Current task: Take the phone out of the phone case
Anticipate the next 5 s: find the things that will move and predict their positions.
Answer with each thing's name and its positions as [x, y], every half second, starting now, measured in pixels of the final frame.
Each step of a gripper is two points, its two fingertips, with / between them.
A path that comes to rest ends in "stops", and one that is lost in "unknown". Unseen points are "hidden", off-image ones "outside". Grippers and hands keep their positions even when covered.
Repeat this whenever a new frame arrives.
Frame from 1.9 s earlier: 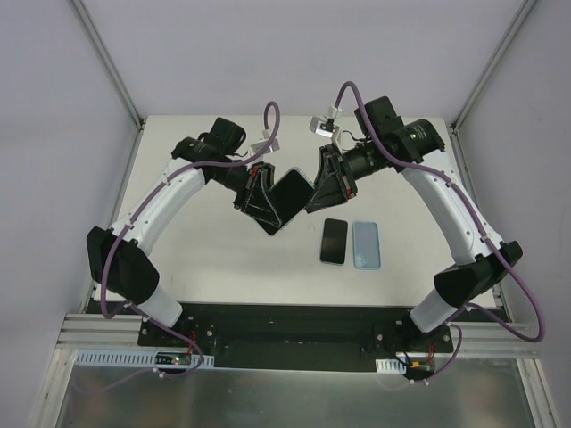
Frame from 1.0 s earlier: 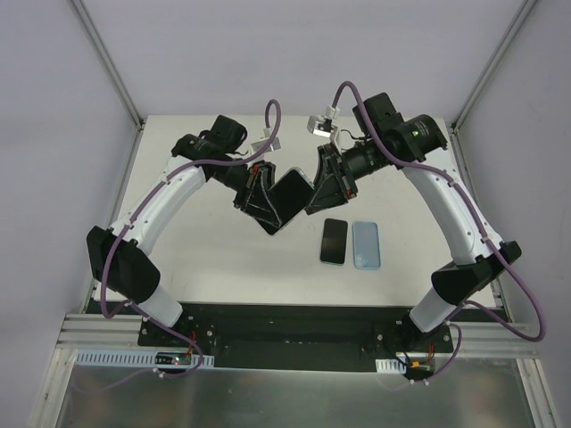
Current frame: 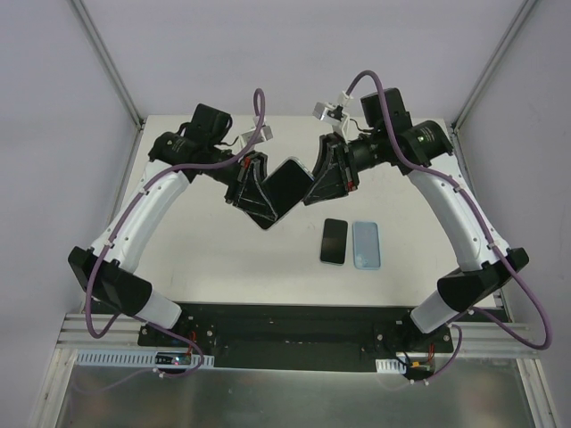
black phone in clear case: [279, 193] [278, 183] [275, 176] [274, 174] [274, 174] [274, 174] [275, 174] stops
left gripper: [277, 218]/[272, 220] [277, 208]/[273, 211] [274, 200]/[270, 203] [273, 198]/[269, 202] [273, 198]/[269, 202] [273, 198]/[270, 201] [274, 197]/[270, 201] stops
right gripper: [305, 204]/[303, 200] [303, 190]/[303, 186] [306, 183]/[306, 174] [308, 177]/[308, 171] [309, 174]/[309, 170] [309, 167]/[310, 165] [311, 165]/[311, 162] [311, 164]/[312, 160] [312, 164]/[313, 159] [311, 169]/[312, 160] [310, 169]/[311, 160]

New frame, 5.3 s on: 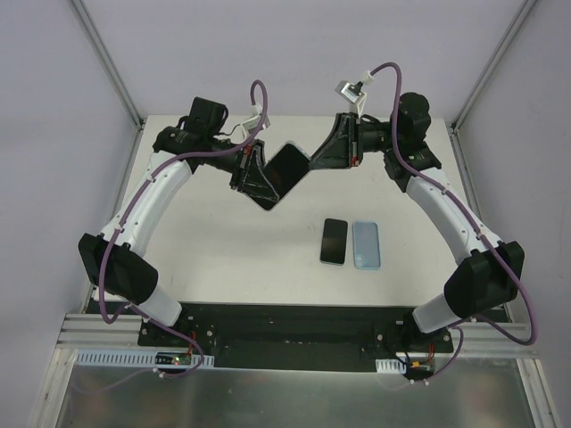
black phone in clear case: [279, 176] [278, 178] [279, 187] [281, 195] [284, 199] [285, 201] [285, 200] [286, 195] [282, 186] [273, 179] [270, 178]
left gripper: [278, 199]/[274, 202] [277, 202]/[273, 205] [278, 210]/[273, 212] [279, 218]/[275, 220] [283, 222]/[278, 223] [284, 222]/[279, 223] [285, 222]/[280, 223] [286, 218]/[281, 219] [283, 209]/[278, 212] [275, 202]/[271, 205] [273, 201]/[269, 204]
right gripper: [309, 169]/[310, 160] [308, 172]/[310, 164] [309, 184]/[310, 173] [310, 195]/[310, 183] [311, 200]/[310, 189] [309, 203]/[307, 192] [309, 204]/[307, 193] [311, 191]/[308, 182] [311, 163]/[304, 159] [315, 134]/[303, 136] [317, 114]/[308, 113]

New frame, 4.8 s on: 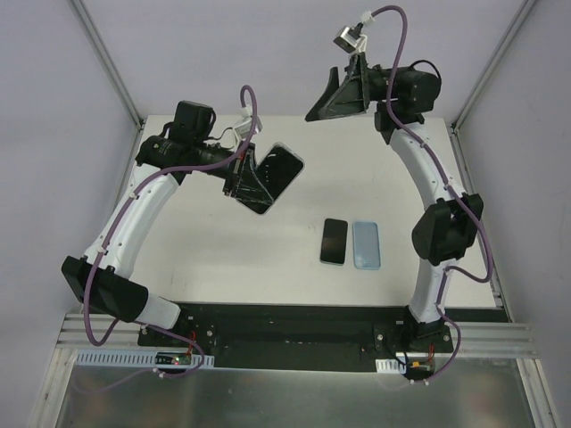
black phone in clear case: [270, 178] [269, 177] [269, 178] [279, 188] [280, 192] [279, 193] [278, 193] [277, 195] [275, 195] [277, 198] [280, 203]
left gripper: [273, 202]/[269, 205] [272, 199]/[269, 202] [272, 200]/[269, 203] [279, 209]/[275, 212] [280, 212]/[275, 215] [278, 213]/[274, 216] [277, 214]/[272, 217] [275, 215]/[271, 218] [273, 216]/[269, 218] [274, 218]/[270, 220] [276, 222]/[272, 224]
right gripper: [318, 118]/[305, 120] [316, 108]/[312, 103] [283, 168]/[287, 165] [284, 174]/[288, 170] [283, 174]/[287, 170] [285, 170]/[288, 167] [284, 171]/[288, 167] [284, 173]/[287, 169] [284, 174]/[287, 171] [288, 178]/[291, 174] [295, 184]/[297, 180]

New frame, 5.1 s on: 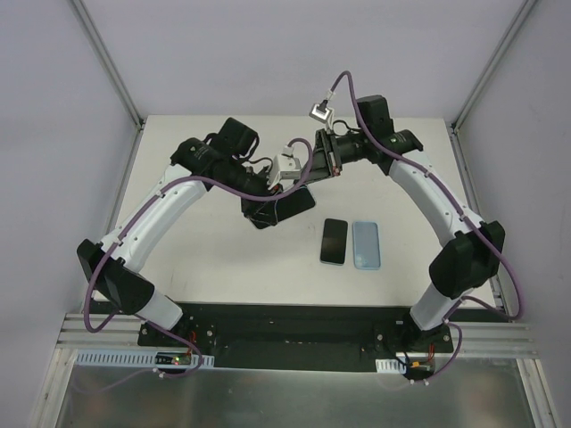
black phone in clear case: [281, 205] [281, 206] [282, 206] [283, 199] [279, 192] [281, 189] [282, 189] [283, 190] [283, 192] [283, 193] [286, 198]
left gripper: [277, 224]/[272, 226] [278, 222]/[273, 223] [279, 219]/[275, 221] [280, 213]/[276, 215] [277, 206]/[272, 209] [278, 204]/[274, 206] [280, 203]/[275, 206] [280, 204]/[275, 207] [280, 206]/[276, 209] [280, 209]/[276, 210] [283, 214]/[278, 216]
right gripper: [296, 185]/[298, 181] [298, 185]/[299, 181] [301, 185]/[301, 181] [310, 183]/[310, 179] [323, 185]/[324, 180] [315, 199]/[316, 189] [310, 205]/[313, 193] [310, 204]/[313, 192] [311, 203]/[313, 194] [313, 203]/[313, 199] [317, 212]/[316, 206]

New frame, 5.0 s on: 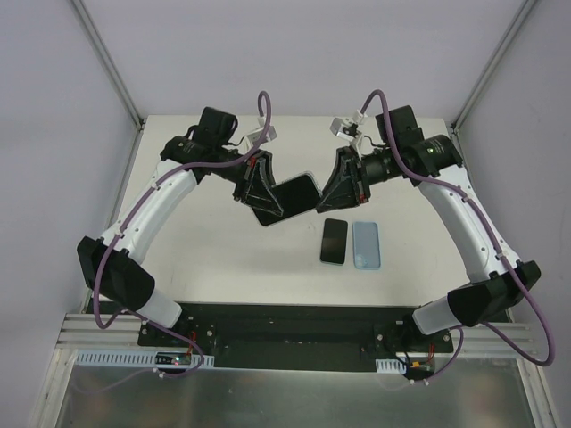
black phone in clear case: [286, 199] [292, 206] [298, 211] [302, 211] [304, 210] [305, 212] [304, 216] [303, 221] [301, 226] [297, 219] [295, 215]
left gripper: [283, 215]/[278, 217] [287, 221]/[282, 222] [292, 226]/[287, 226] [297, 225]/[292, 225] [299, 225]/[294, 225] [300, 227]/[295, 227] [301, 231]/[295, 231] [300, 236]/[295, 236] [298, 242]/[294, 241] [294, 235]/[290, 235] [292, 230]/[288, 232]
right gripper: [318, 212]/[317, 207] [323, 222]/[322, 216] [328, 229]/[326, 223] [329, 229]/[327, 223] [329, 229]/[327, 222] [327, 232]/[325, 226] [325, 236]/[323, 230] [323, 242]/[322, 235] [320, 244]/[319, 237] [308, 225]/[309, 213] [300, 210]/[303, 199]

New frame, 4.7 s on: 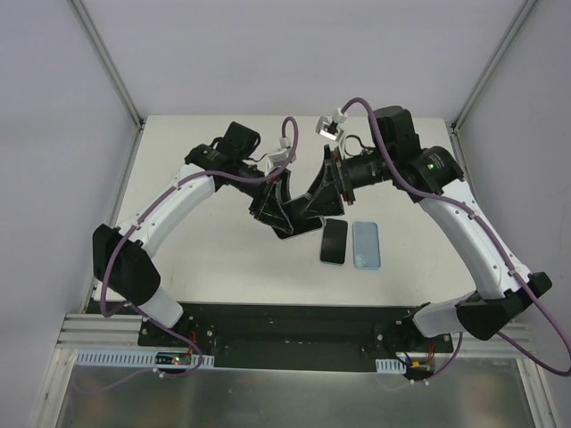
black phone in clear case: [295, 216] [294, 214] [293, 213] [292, 213] [292, 211] [289, 208] [286, 207] [285, 207] [284, 208] [284, 207] [294, 218]
left gripper: [293, 232]/[288, 233] [292, 229]/[288, 230] [291, 227]/[287, 229] [291, 227]/[286, 229] [290, 225]/[286, 227] [288, 221]/[284, 224] [285, 220]/[281, 223] [284, 220]/[279, 223] [282, 222]/[278, 224] [281, 222]/[277, 224] [290, 232]/[285, 233]
right gripper: [302, 216]/[304, 202] [299, 205]/[301, 197] [300, 197]/[302, 193] [304, 194]/[306, 190] [303, 190]/[305, 186] stops

